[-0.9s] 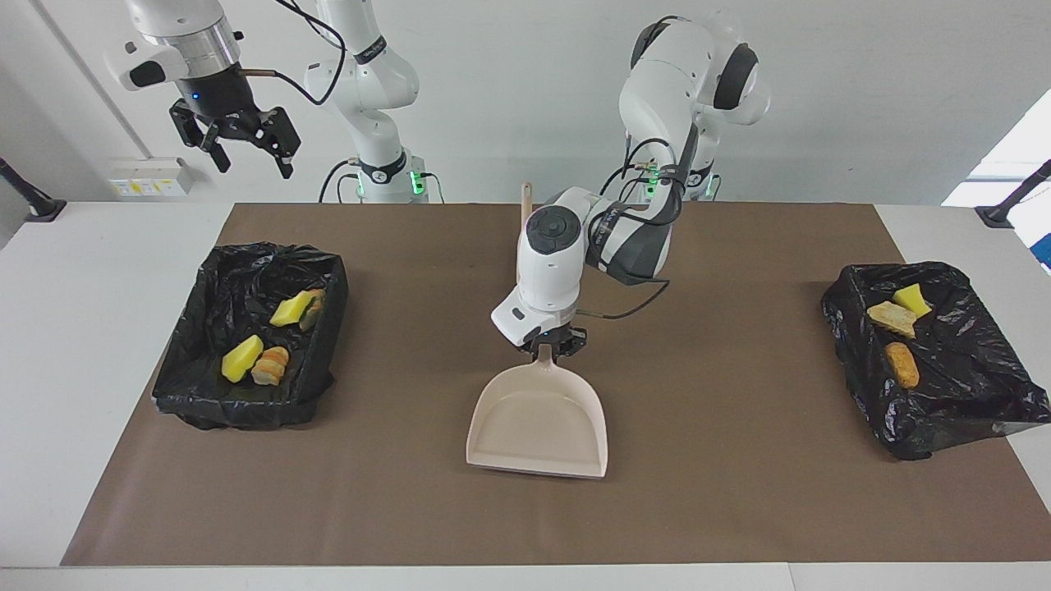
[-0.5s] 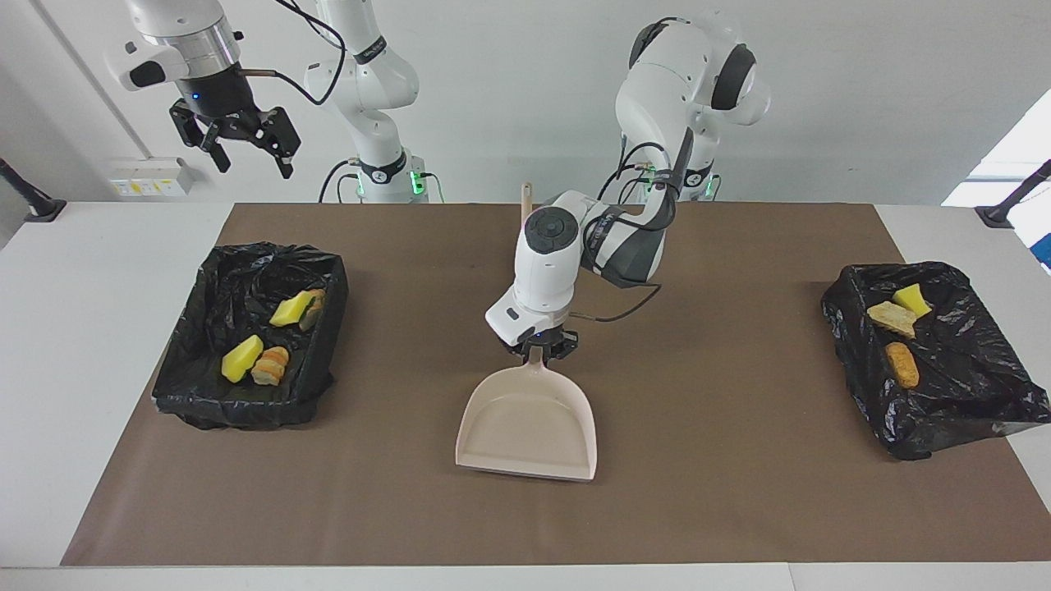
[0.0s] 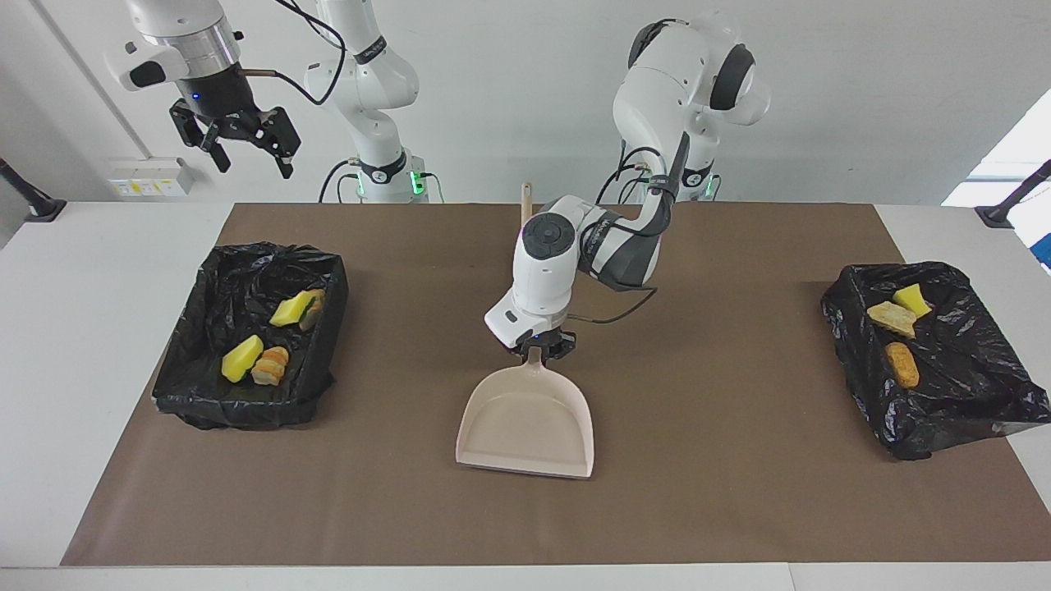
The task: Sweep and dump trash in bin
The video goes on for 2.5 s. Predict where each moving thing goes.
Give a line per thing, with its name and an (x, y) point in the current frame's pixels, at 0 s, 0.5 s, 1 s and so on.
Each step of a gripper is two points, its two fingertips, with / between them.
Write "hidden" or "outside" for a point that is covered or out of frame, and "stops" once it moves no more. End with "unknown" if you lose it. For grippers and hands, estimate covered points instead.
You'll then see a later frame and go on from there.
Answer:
robot's left gripper: (519, 359)/(550, 362) (559, 318)/(607, 319) (678, 279)/(728, 277) (783, 206)/(844, 210) (826, 173)/(891, 177) (843, 169)/(908, 171)

